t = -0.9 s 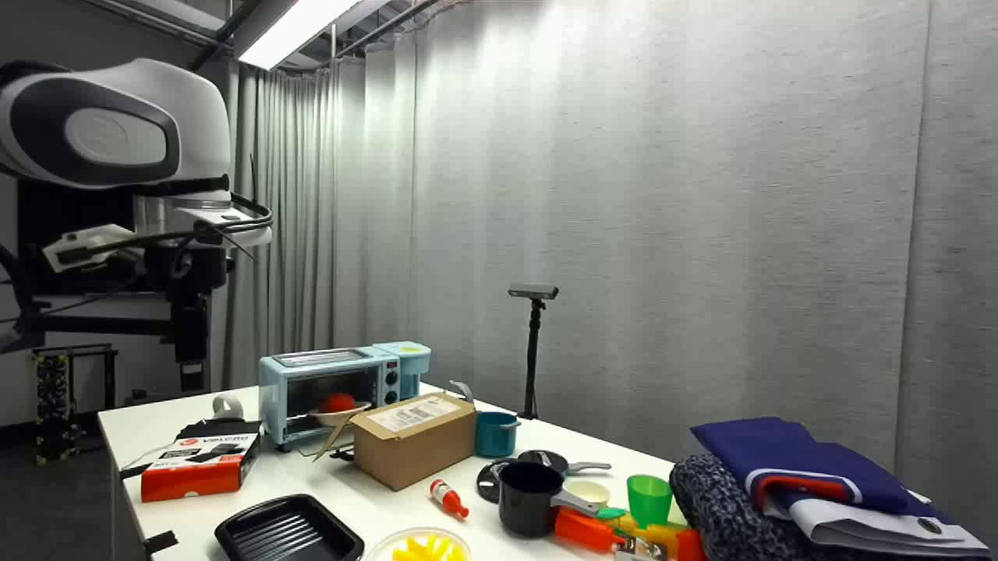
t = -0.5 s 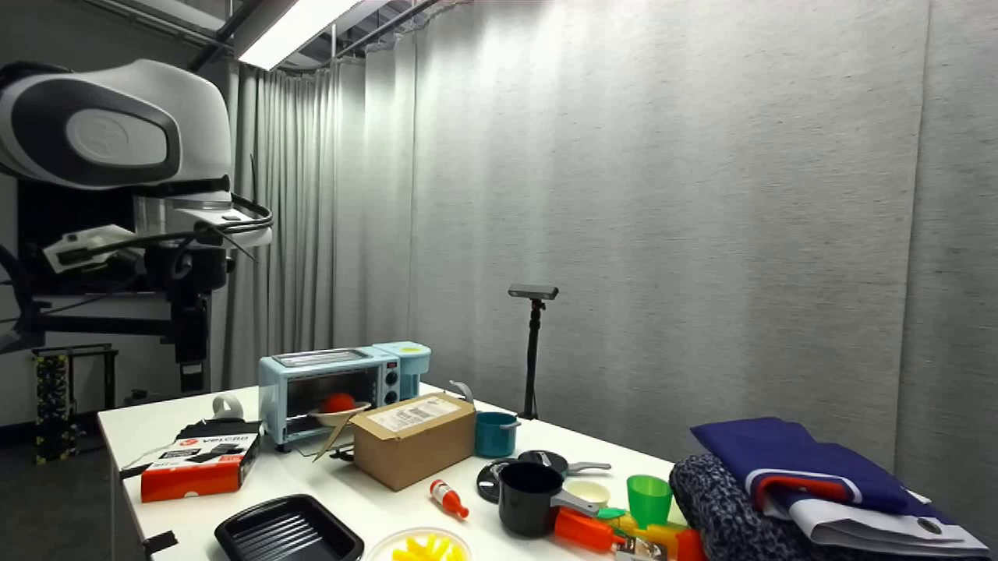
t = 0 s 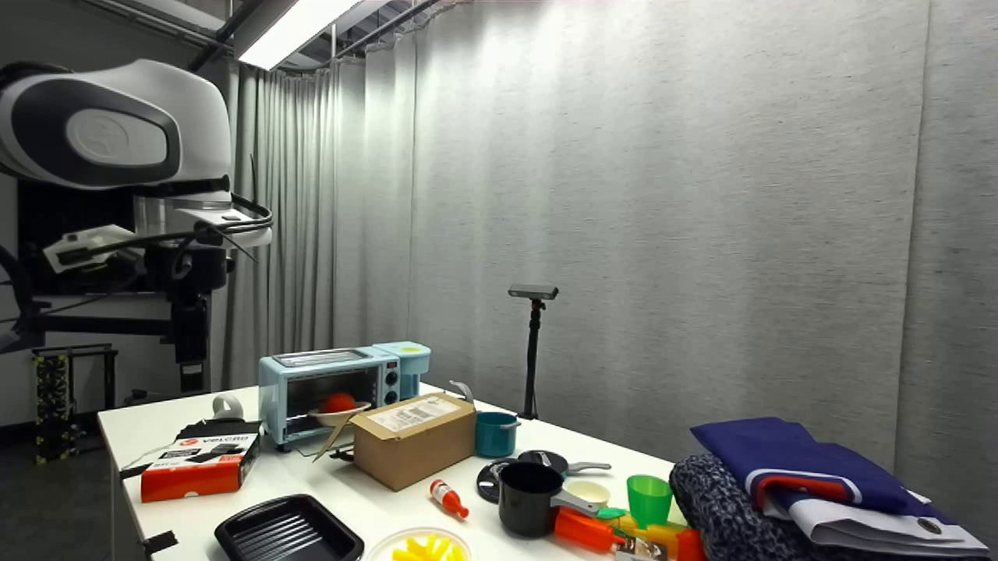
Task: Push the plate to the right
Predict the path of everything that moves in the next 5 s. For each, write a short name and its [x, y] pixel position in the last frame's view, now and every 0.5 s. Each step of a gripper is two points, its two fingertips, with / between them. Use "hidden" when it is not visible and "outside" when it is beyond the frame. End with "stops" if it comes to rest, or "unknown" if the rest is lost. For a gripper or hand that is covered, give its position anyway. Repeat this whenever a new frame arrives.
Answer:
white plate with yellow food: [418, 552] [418, 552] [418, 552] [418, 552] [418, 552] [418, 552] [418, 552] [419, 552] [421, 553] [431, 557] [442, 559]
gripper: [196, 386]/[195, 360] [256, 398]/[253, 371] [351, 433]/[341, 406] [383, 478]/[371, 450] [381, 482]/[368, 454] [390, 491]/[372, 464] [404, 515]/[383, 490] [413, 538]/[392, 512] [402, 551]/[380, 526] outside/[395, 545] outside/[415, 556]

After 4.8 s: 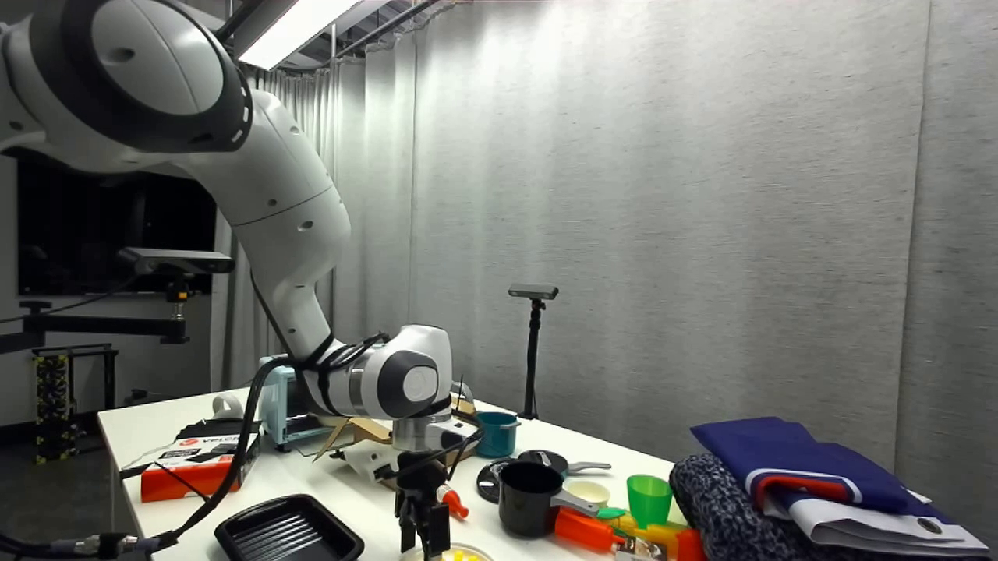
white plate with yellow food: [441, 559] [444, 559] [447, 559] [448, 559] [448, 559] [456, 559] [474, 559] [493, 559] [511, 559] [530, 556] [535, 556]
gripper: outside/[408, 552] outside/[416, 539] [414, 559]/[394, 532] outside outside outside outside outside/[468, 550] outside/[454, 538] outside outside

